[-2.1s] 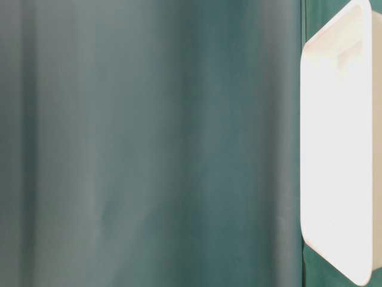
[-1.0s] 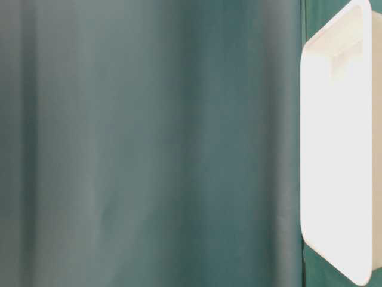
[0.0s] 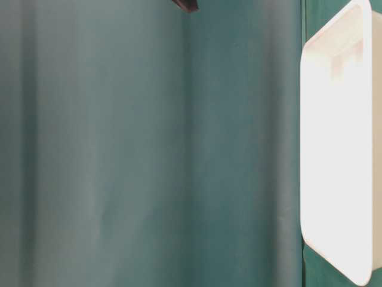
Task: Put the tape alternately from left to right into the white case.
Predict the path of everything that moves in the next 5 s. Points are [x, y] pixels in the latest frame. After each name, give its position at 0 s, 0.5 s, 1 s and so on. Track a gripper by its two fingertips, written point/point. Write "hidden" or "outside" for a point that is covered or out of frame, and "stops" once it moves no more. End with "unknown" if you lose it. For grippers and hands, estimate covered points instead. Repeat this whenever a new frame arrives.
left gripper: outside [276, 251]/[291, 273] [279, 250]/[295, 271] [283, 248]/[301, 268] [287, 247]/[306, 266] [287, 247]/[306, 266] [287, 247]/[306, 266] [289, 249]/[309, 268] [292, 251]/[312, 270] [294, 253]/[315, 272] [298, 255]/[319, 275]
right gripper: [193, 10]/[200, 0] [238, 34]/[254, 11] [268, 48]/[290, 23] [281, 55]/[306, 31] [295, 59]/[321, 38] [313, 54]/[334, 43] [331, 50]/[346, 49] outside outside outside outside

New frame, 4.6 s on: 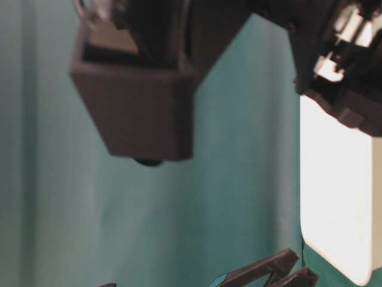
red tape roll: hidden hidden hidden hidden hidden hidden hidden hidden hidden [322, 176] [324, 191]
left gripper: [295, 253]/[315, 273] [298, 256]/[320, 276] [301, 257]/[323, 278] [303, 258]/[325, 280] [303, 258]/[325, 280] [303, 259]/[325, 281] [305, 260]/[326, 283] stops
right gripper: outside outside outside outside outside outside outside outside outside [308, 173]/[315, 177] [311, 187]/[317, 191]

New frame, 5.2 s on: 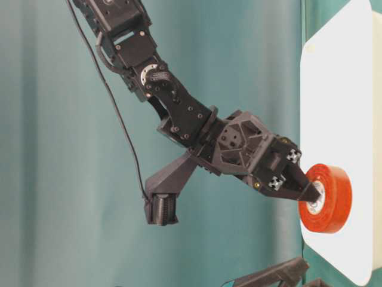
red tape roll: [325, 199] [332, 199] [346, 200] [360, 202] stops
left gripper: [306, 261]/[328, 284] [306, 261]/[328, 284] [306, 261]/[328, 284] [306, 261]/[328, 284] [307, 262]/[328, 285] [309, 264]/[330, 286] [312, 267]/[332, 286] [327, 263]/[352, 284] [368, 239]/[381, 262] [381, 207]/[381, 235] outside
right gripper: [313, 194]/[318, 198] [319, 194]/[325, 198] [319, 190]/[327, 194] [319, 186]/[330, 190] [327, 166]/[360, 160] [342, 131]/[380, 115] [359, 94]/[381, 71] [362, 88]/[381, 65] [362, 88]/[381, 65] [363, 88]/[381, 64] [364, 86]/[381, 61]

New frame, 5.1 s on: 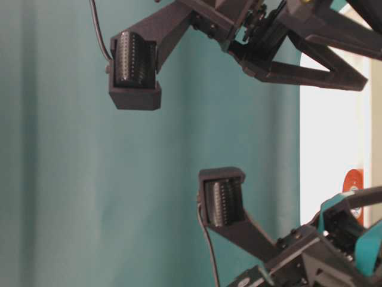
blue tape roll: hidden hidden hidden hidden [376, 178] [358, 161] [341, 144] [326, 131] [334, 130] [353, 129] [357, 131]
left gripper: outside outside outside outside [375, 184]/[380, 195] [361, 163]/[368, 170] [347, 142]/[357, 144] [335, 124]/[347, 124] [334, 126]/[347, 124] [335, 124]/[357, 120] [318, 133]/[347, 130]

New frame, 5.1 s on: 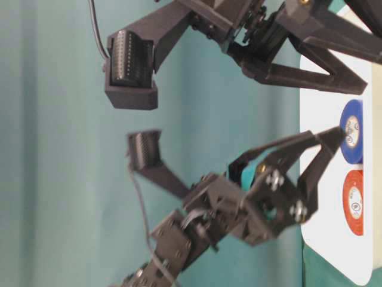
left gripper: [313, 135]/[344, 133] [329, 181]/[366, 195] [336, 222]/[377, 246] stops

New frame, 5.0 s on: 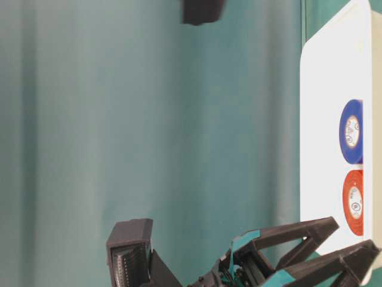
yellow tape roll: hidden [378, 2] [342, 35] [312, 65] [306, 81] [307, 82] [324, 83] [337, 83] stops
left gripper: [336, 221]/[377, 245] [337, 222]/[378, 246] [340, 223]/[380, 249] [343, 224]/[381, 251] [345, 225]/[381, 253] stops
right gripper: outside outside outside [297, 65]/[302, 67] [294, 78]/[298, 81] [295, 79]/[299, 81] [298, 82]/[303, 84] [301, 82]/[307, 84] [301, 78]/[309, 80] [297, 71]/[314, 70] [296, 65]/[323, 58]

